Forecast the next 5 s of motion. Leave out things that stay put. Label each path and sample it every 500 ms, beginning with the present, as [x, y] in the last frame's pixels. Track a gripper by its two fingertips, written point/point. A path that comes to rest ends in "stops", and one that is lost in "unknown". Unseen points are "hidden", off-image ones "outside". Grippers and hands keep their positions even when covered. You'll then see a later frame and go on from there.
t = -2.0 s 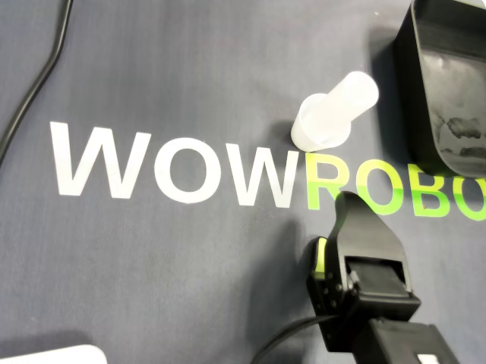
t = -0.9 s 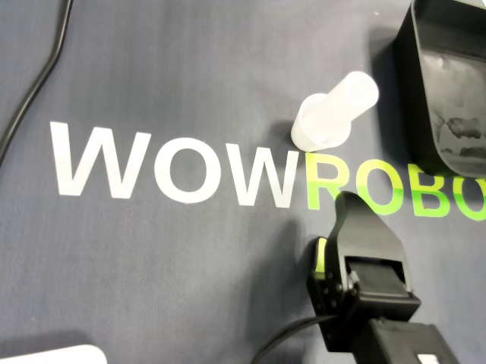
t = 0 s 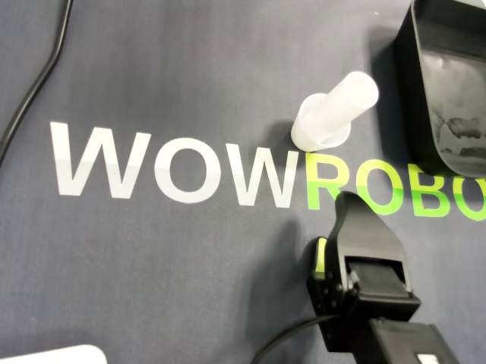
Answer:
black gripper with green pads: [345, 194]/[321, 238] [345, 194]/[321, 238] [345, 194]/[321, 238] [342, 193]/[320, 238] [393, 101]/[357, 156] [437, 0]/[433, 11] [374, 0]/[436, 19] [348, 28]/[409, 50] [322, 56]/[383, 80] [309, 72]/[364, 96] [321, 70]/[363, 93]

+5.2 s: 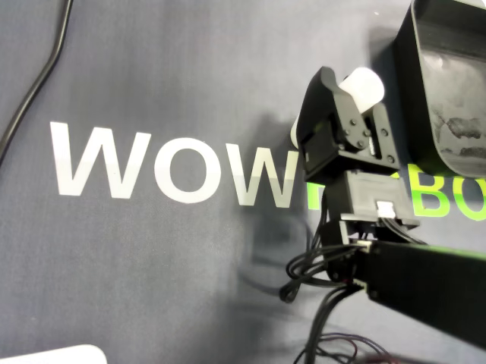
translucent white plastic tube: [340, 107] [378, 75] [416, 42] [484, 11] hidden hidden hidden hidden [422, 24] [365, 55] [349, 70]
black gripper with green pads: [326, 69]/[362, 92] [373, 38]/[409, 57] [420, 6]/[455, 22] outside outside outside outside outside outside [346, 12]/[386, 28] [330, 32]/[371, 53]

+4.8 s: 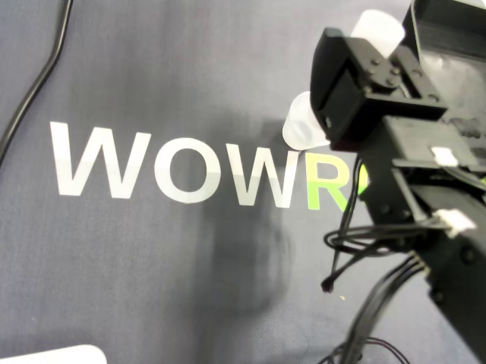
translucent white plastic tube: [352, 67] [346, 73] [345, 74] [338, 90] [332, 106] stops
black gripper with green pads: [332, 30]/[374, 52] [327, 33]/[368, 56] [326, 35]/[366, 58] [344, 17]/[394, 29] [363, 0]/[421, 0] [377, 77]/[378, 108] [372, 140]/[342, 188] [348, 173]/[323, 220] [339, 190]/[317, 237] stops

